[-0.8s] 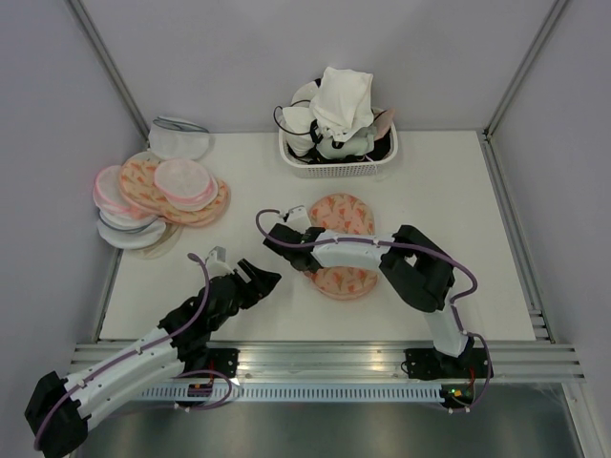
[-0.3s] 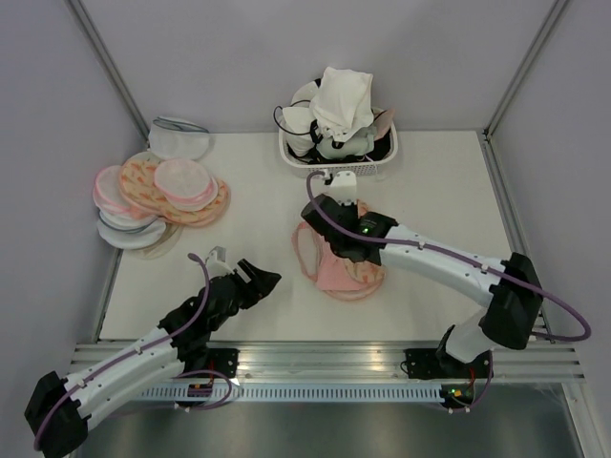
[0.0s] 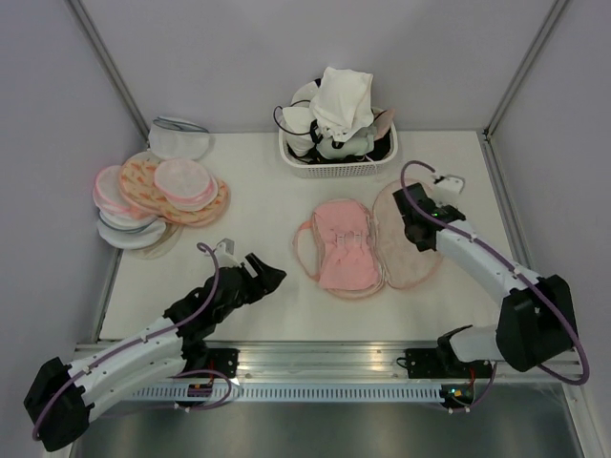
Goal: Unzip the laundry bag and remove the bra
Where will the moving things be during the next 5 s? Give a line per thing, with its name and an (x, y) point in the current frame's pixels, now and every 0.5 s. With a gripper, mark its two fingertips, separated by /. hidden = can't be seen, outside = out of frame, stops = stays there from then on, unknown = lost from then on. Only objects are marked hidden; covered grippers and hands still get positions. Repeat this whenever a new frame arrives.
pink bra: (345, 246) (345, 246) (344, 246) (344, 239) (318, 150) (319, 116) (335, 113) (344, 114) (350, 114) stops
white garment: (343, 103) (343, 103) (343, 103) (343, 103) (344, 102) (354, 109) (362, 123) (359, 125) stops
robot's right gripper: (442, 230)/(446, 232) (382, 227)/(404, 231) (350, 244)/(360, 246) (353, 219)/(353, 219) (332, 127)/(332, 127) (338, 69)/(338, 69) (340, 128)/(340, 128) (341, 98)/(367, 106) (383, 173)/(412, 183) (421, 237)/(449, 255) (429, 262)/(451, 283)

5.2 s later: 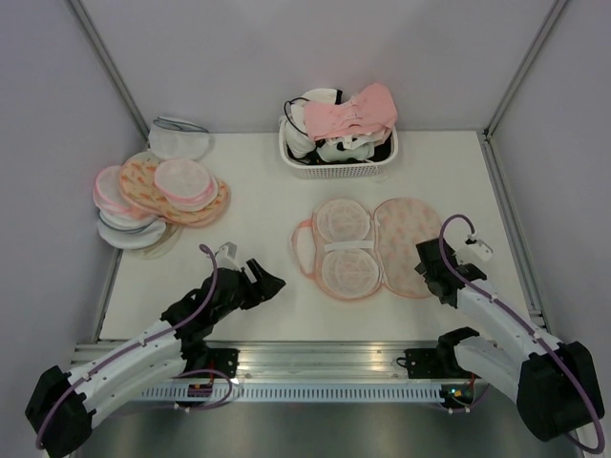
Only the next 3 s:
peach patterned mesh laundry bag: (376, 248) (376, 249) (358, 247) (321, 251) (315, 253) stops
robot's left gripper: (265, 290)/(283, 281) (266, 293)/(284, 284) (267, 289)/(284, 280) (266, 289)/(282, 280) (264, 289)/(281, 280) (265, 282)/(282, 274) (265, 273)/(284, 270)
robot's right gripper: (429, 269)/(450, 290) (437, 285)/(437, 285) (408, 242)/(408, 242) (312, 269)/(312, 269) (301, 274)/(318, 257) (336, 254)/(359, 237) (361, 250)/(389, 239)

